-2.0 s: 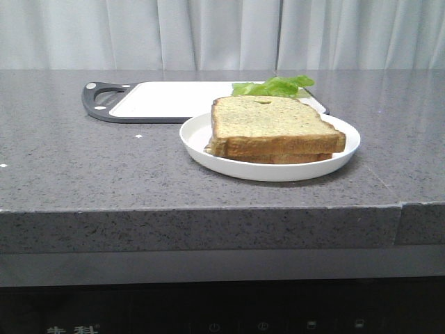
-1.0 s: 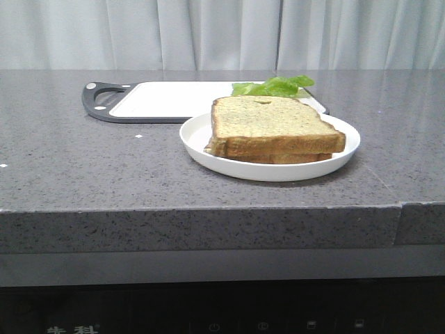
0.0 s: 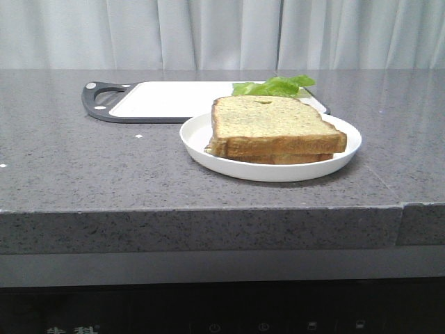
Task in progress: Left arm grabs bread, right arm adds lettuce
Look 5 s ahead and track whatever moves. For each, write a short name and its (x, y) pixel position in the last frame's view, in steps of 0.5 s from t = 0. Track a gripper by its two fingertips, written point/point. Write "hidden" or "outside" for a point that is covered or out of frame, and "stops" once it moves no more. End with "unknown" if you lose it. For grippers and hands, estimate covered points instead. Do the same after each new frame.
toasted bread slice: (273, 125) (273, 125) (273, 125) (273, 125) (275, 125) (267, 118) (242, 102) (147, 20) (18, 7) (0, 18) (0, 18)
left gripper: outside outside outside (110, 74)/(172, 65) (205, 116)/(255, 112) (210, 107)/(240, 102) (199, 75)/(215, 70) outside outside outside outside
right gripper: outside outside outside outside outside outside outside outside (417, 35)/(410, 24) (296, 70)/(291, 63) (272, 98)/(268, 92)

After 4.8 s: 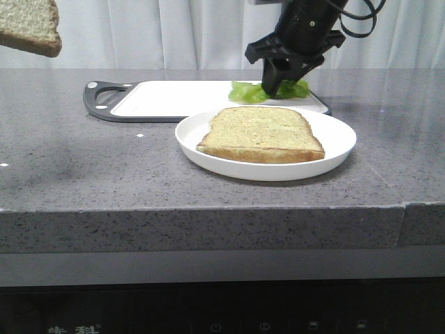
toasted bread slice: (0, 18) (0, 18) (0, 18) (0, 17) (0, 21) (136, 9) (266, 83) (271, 100) (267, 101) stops
green lettuce leaf: (268, 91) (267, 98) (266, 105) (265, 111) (265, 124) (263, 124) (260, 127) (256, 128) stops
left gripper: outside outside outside outside outside outside (238, 72)/(250, 63) (208, 82)/(233, 67) outside outside outside
right gripper: (270, 95)/(267, 90) (276, 103)/(270, 95) (283, 110)/(273, 100) (289, 117)/(277, 105) (284, 86)/(268, 74) outside outside outside outside outside outside

